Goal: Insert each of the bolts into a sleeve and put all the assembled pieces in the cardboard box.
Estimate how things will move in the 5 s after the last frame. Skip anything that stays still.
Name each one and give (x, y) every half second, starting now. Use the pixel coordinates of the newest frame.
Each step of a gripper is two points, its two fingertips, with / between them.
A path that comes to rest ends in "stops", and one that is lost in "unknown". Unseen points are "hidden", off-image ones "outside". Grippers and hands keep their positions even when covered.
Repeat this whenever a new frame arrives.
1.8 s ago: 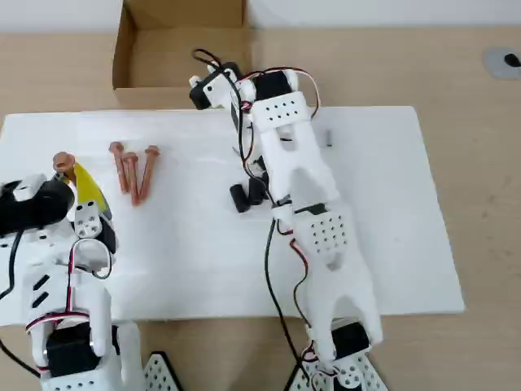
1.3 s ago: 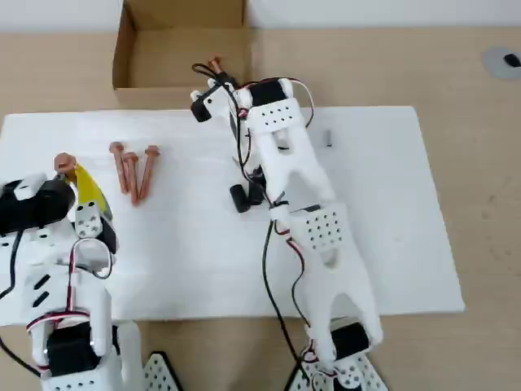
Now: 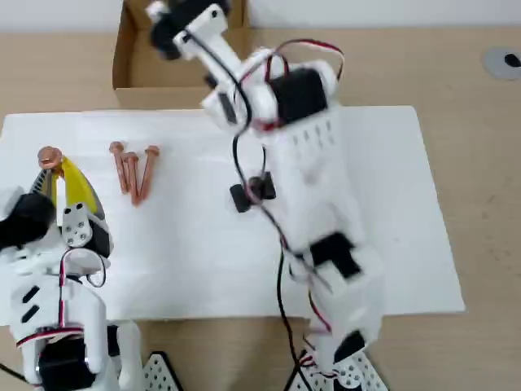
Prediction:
copper bolt: (58, 173) (47, 168) (61, 166) (114, 167) (145, 183) (174, 185) (174, 178) (178, 172) stops
black sleeve: hidden hidden (238, 170) (215, 196) (204, 202) (199, 205) stops
left gripper: (48, 165)/(64, 158) (36, 160)/(53, 148) (49, 156)/(68, 144) (102, 157)/(123, 147) (131, 173)/(150, 165) (154, 176)/(175, 168) (155, 169)/(176, 161) (160, 162)/(180, 155) (162, 157)/(182, 152) stops
right gripper: (234, 116)/(253, 110) (238, 132)/(258, 124) (232, 178)/(250, 169) (209, 206)/(227, 194) (197, 211)/(215, 196) (190, 214)/(209, 198) stops

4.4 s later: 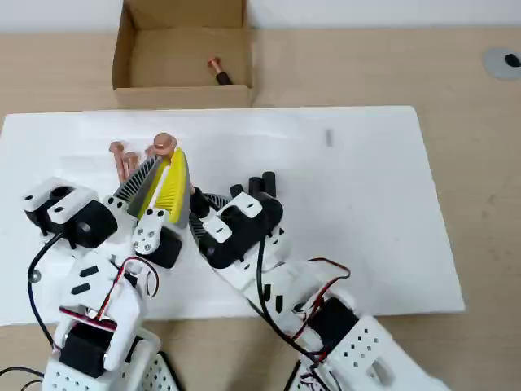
copper bolt: (178, 167) (178, 167) (182, 174) (188, 185) (197, 198) hidden hidden hidden hidden hidden (210, 79)
left gripper: (160, 155)/(179, 148) (160, 155)/(179, 148) (165, 162)/(183, 157) (169, 171)/(189, 167) (167, 182)/(194, 181) (120, 182)/(152, 177) (87, 173)/(117, 163) (87, 172)/(116, 162) (90, 176)/(118, 167) (89, 176)/(117, 167) (86, 167)/(116, 147)
right gripper: (190, 213)/(208, 195) (191, 213)/(208, 195) (192, 214)/(209, 196) (194, 215)/(209, 196) (196, 213)/(210, 195) (219, 159)/(236, 147) (224, 80)/(243, 73) (214, 61)/(233, 54) (212, 76)/(231, 68) (215, 84)/(236, 75) (219, 83)/(245, 73)

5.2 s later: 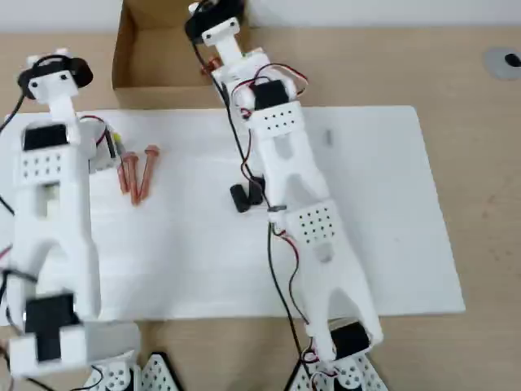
copper bolt: (120, 166) (120, 166) (119, 167) (115, 169) (115, 170) (98, 147) (89, 132) (91, 136) (89, 148) (86, 160) (85, 165)
copper bolt: (133, 177) (133, 177) (133, 177) (133, 177) (133, 183) (133, 187) stops
left gripper: (85, 161)/(116, 135) (85, 168)/(107, 132) (99, 166)/(120, 130) (104, 164)/(121, 130) (106, 167)/(120, 145) (88, 143)/(100, 132) (81, 129)/(96, 122) (86, 138)/(104, 131) (84, 150)/(101, 143) (82, 162)/(97, 156) (81, 167)/(95, 160)
right gripper: (223, 81)/(249, 72) (229, 81)/(255, 72) (229, 81)/(255, 72) (229, 81)/(255, 72) (229, 82)/(255, 73) (232, 85)/(259, 76) (236, 95)/(266, 86) (236, 116)/(268, 106) (231, 147)/(263, 134) (226, 177)/(258, 162) (225, 195)/(258, 179)

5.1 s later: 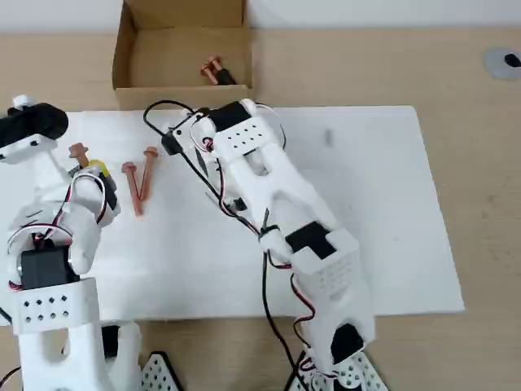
copper bolt: (85, 165) (86, 166) (87, 168) (88, 168) (86, 162) (98, 123) (120, 105) (149, 112) (180, 122) (192, 135) (189, 151)
black sleeve: (239, 198) (238, 198) (236, 199) hidden hidden (242, 81) (245, 111) (247, 140) (242, 163) (228, 185) (218, 189)
black sleeve: hidden hidden (286, 191) hidden hidden hidden hidden hidden hidden (312, 189) (312, 189)
black sleeve: hidden hidden (304, 184) (316, 184) (326, 184) hidden hidden hidden (326, 184) stops
left gripper: (81, 167)/(95, 160) (81, 168)/(96, 161) (81, 169)/(96, 163) (82, 169)/(97, 163) (80, 162)/(94, 156) (90, 122)/(104, 116) (110, 101)/(124, 96) (138, 108)/(152, 101) (168, 117)/(183, 111) (179, 128)/(196, 124) (172, 144)/(191, 138)
right gripper: (225, 197)/(259, 181) (225, 199)/(254, 186) (225, 201)/(246, 191) (219, 161)/(239, 152) (214, 115)/(234, 106) (225, 91)/(246, 80) (234, 119)/(256, 109) (237, 147)/(258, 138) (233, 172)/(253, 161) (219, 194)/(238, 181) (207, 197)/(228, 181)

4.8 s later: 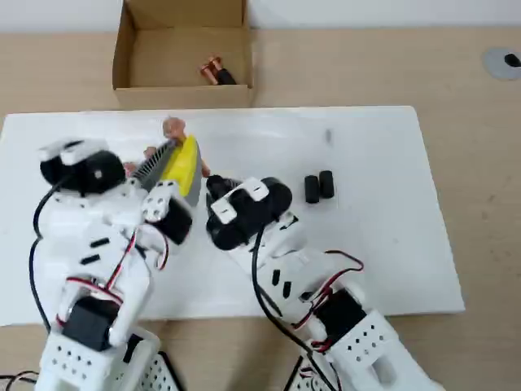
copper bolt: (190, 149) (188, 154) (190, 164) (197, 170) (209, 188) (225, 197) (236, 152) hidden hidden hidden hidden
left gripper: (174, 141)/(192, 136) (170, 149)/(190, 141) (172, 157)/(191, 151) (179, 163)/(199, 158) (190, 177)/(212, 175) (172, 192)/(205, 195) (109, 192)/(144, 184) (98, 194)/(131, 180) (100, 194)/(131, 174) (107, 191)/(134, 155) (116, 195)/(141, 152)
right gripper: (208, 196)/(228, 181) (206, 198)/(227, 182) (207, 198)/(227, 182) (208, 199)/(227, 182) (210, 203)/(228, 186) (215, 197)/(233, 181) (226, 156)/(246, 145) (227, 101)/(247, 92) (225, 57)/(245, 50) (222, 72)/(243, 66) (223, 75)/(246, 67)

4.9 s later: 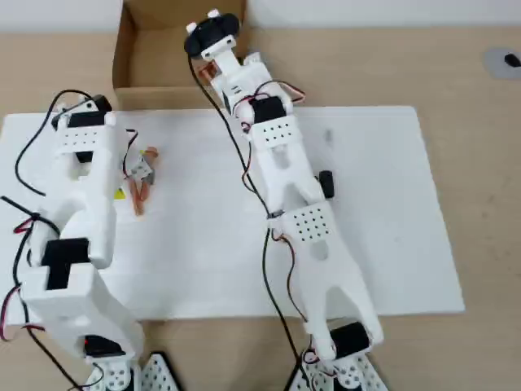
copper bolt: (133, 187) (133, 187) (130, 190) (128, 184) (107, 173) hidden hidden (99, 164) stops
black sleeve: (312, 189) (312, 189) (312, 189) (312, 189) (312, 189) hidden hidden hidden hidden (296, 189) hidden
left gripper: (117, 197)/(142, 153) (112, 187)/(135, 148) (115, 187)/(136, 163) (117, 177)/(130, 165) (102, 155)/(120, 143) (99, 164)/(116, 157) (95, 160)/(109, 153) (92, 157)/(105, 150) stops
right gripper: (223, 74)/(245, 67) (223, 77)/(252, 66) (223, 79)/(252, 68) (225, 79)/(256, 68) (241, 85)/(274, 73) (259, 118)/(293, 108) (276, 161)/(312, 150) (288, 195)/(328, 185) (287, 204)/(327, 190) (289, 198)/(313, 189) (265, 134)/(286, 126)

